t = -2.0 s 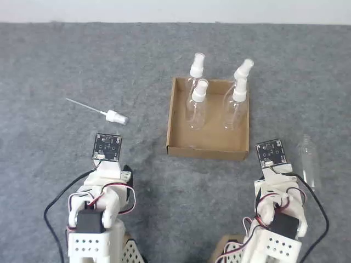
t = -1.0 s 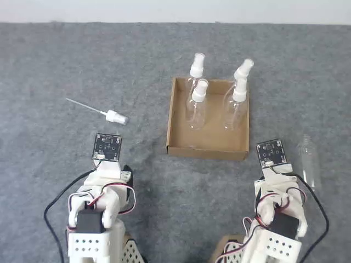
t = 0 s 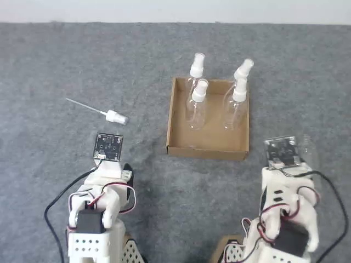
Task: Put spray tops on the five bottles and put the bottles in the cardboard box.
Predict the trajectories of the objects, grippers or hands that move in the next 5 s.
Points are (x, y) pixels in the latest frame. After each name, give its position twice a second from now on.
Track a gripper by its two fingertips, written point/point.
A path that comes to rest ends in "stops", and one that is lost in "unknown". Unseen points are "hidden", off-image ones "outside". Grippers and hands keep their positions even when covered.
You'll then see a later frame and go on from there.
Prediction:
white spray top with dip tube: (105, 113) (105, 113) (105, 113) (105, 113) (105, 113) (105, 113) (105, 113) (108, 118) (111, 128) (115, 135) (115, 136)
left gripper: (112, 157)/(119, 158) (112, 157)/(119, 158) (112, 157)/(119, 157) (106, 144)/(120, 148) (95, 125)/(113, 138) (92, 111)/(105, 131) (105, 107)/(115, 124) (111, 109)/(120, 126) (112, 114)/(122, 128) (115, 119)/(128, 125) (116, 120)/(129, 123)
right gripper: (276, 167)/(284, 165) (287, 164)/(298, 162) (299, 160)/(313, 159) (295, 169)/(318, 165) (298, 174)/(321, 167) stops

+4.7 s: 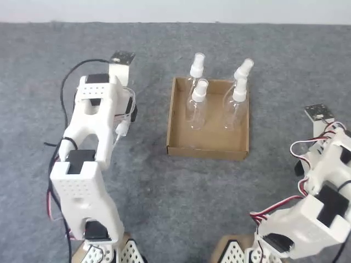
white spray top with dip tube: (117, 138) (114, 136) (111, 132) hidden hidden hidden hidden hidden hidden hidden hidden
left gripper: (116, 121)/(131, 123) (116, 120)/(128, 123) (115, 116)/(124, 119) (113, 118)/(123, 120) (117, 133)/(127, 136) (120, 140)/(129, 142) stops
right gripper: (299, 175)/(321, 168) (299, 175)/(321, 168) (299, 176)/(321, 168) (299, 176)/(321, 168) (300, 174)/(321, 166) (299, 165)/(320, 157) (298, 166)/(318, 156) (300, 169)/(321, 160) (304, 165)/(325, 159) (305, 157)/(326, 156) (304, 156)/(323, 154)

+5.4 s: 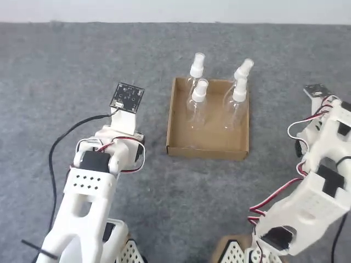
white spray top with dip tube: hidden hidden (87, 123) (87, 108) (90, 95) (108, 98) (124, 106) (145, 123) (146, 129) (149, 127) (152, 126)
clear plastic bottle: hidden hidden hidden hidden hidden (149, 163) (149, 161) (160, 153) (159, 149) (160, 149) (162, 148)
left gripper: (120, 141)/(129, 143) (118, 133)/(128, 135) (83, 85)/(96, 85) (74, 75)/(89, 74) (69, 66)/(86, 62) (89, 70)/(105, 66) (109, 79)/(124, 76) (135, 99)/(150, 98) (126, 97)/(150, 98) (116, 96)/(141, 96) (106, 95)/(131, 94)
right gripper: (301, 158)/(319, 152) (303, 146)/(321, 139) (263, 129)/(282, 121) (193, 153)/(214, 139) (136, 171)/(158, 151) (135, 169)/(158, 149) (134, 167)/(159, 147) (145, 158)/(169, 140) (143, 151)/(169, 135) (144, 149)/(170, 133) (146, 148)/(170, 130)

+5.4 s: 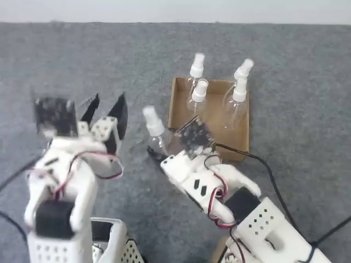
white spray top with dip tube: (155, 125) (163, 81) (161, 79) (165, 94) (171, 92) (177, 84) (176, 95) (183, 105) (218, 99) (220, 99) (219, 104)
clear plastic bottle: (163, 148) (169, 107) (168, 106) (171, 118) (175, 116) (180, 109) (177, 118) (183, 126) (217, 119) (217, 117) (217, 121)
left gripper: (98, 94)/(124, 93) (128, 120)/(159, 130) (147, 127)/(181, 145) (149, 127)/(182, 147) (149, 127)/(183, 146) (149, 128)/(183, 145) (147, 126)/(180, 145) (142, 123)/(167, 140) (128, 118)/(133, 119) stops
right gripper: (148, 147)/(171, 129) (151, 103)/(179, 90) (150, 103)/(177, 90) (153, 117)/(179, 102) (157, 114)/(184, 100) (162, 106)/(189, 93) (159, 114)/(187, 102) (165, 120)/(193, 110) (202, 113)/(227, 108) (204, 108)/(228, 104) (203, 112)/(227, 108)

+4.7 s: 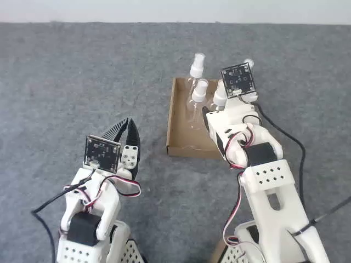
white spray top with dip tube: (220, 99) (219, 107) (217, 108) (216, 108) (216, 103) (218, 90) (220, 80) (214, 92) (213, 106) (215, 108) (217, 110)
clear plastic bottle: (217, 116) (217, 124) (215, 125) (214, 125) (214, 120) (215, 108) (216, 98) (212, 111) (212, 124) (213, 126) (214, 128)
right gripper: (203, 107)/(228, 103) (203, 116)/(227, 111) (202, 117)/(226, 113) (201, 119)/(224, 113) (200, 117)/(224, 111) (201, 110)/(225, 104) (203, 102)/(226, 96) (200, 110)/(223, 104) (199, 121)/(222, 115) (200, 123)/(223, 118) (202, 126)/(224, 120)

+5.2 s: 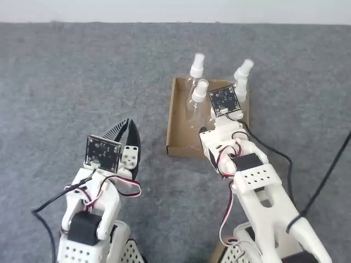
white spray top with dip tube: (217, 111) (217, 111) (218, 108) (221, 98) hidden hidden (213, 108) hidden (212, 102) stops
clear plastic bottle: (214, 128) (214, 128) (215, 127) (216, 119) (215, 121) (214, 124) hidden hidden (214, 125) stops
clear plastic bottle: (196, 113) (196, 113) (196, 113) (195, 113) (191, 111) (192, 114) (193, 120) hidden hidden hidden hidden
white spray top with dip tube: (200, 94) (200, 94) (199, 94) (198, 94) (191, 91) (195, 102) (203, 127) (201, 160) (201, 187) (202, 194) (201, 193)
left gripper: (129, 119)/(132, 119) (129, 119)/(132, 119) (129, 119)/(132, 119) (129, 119)/(132, 119) (129, 119)/(132, 119) (129, 119)/(132, 119) (128, 119)/(132, 119) (127, 118)/(131, 119) (122, 123)/(126, 123) (116, 126)/(120, 126) (111, 126)/(114, 126)
right gripper: (202, 127)/(224, 121) (202, 127)/(224, 121) (202, 127)/(225, 121) (199, 128)/(230, 118) (199, 128)/(230, 118) (200, 130)/(229, 120) (202, 128)/(227, 118) (192, 127)/(215, 116) (179, 136)/(199, 122) (174, 142)/(193, 127) (174, 144)/(193, 130)

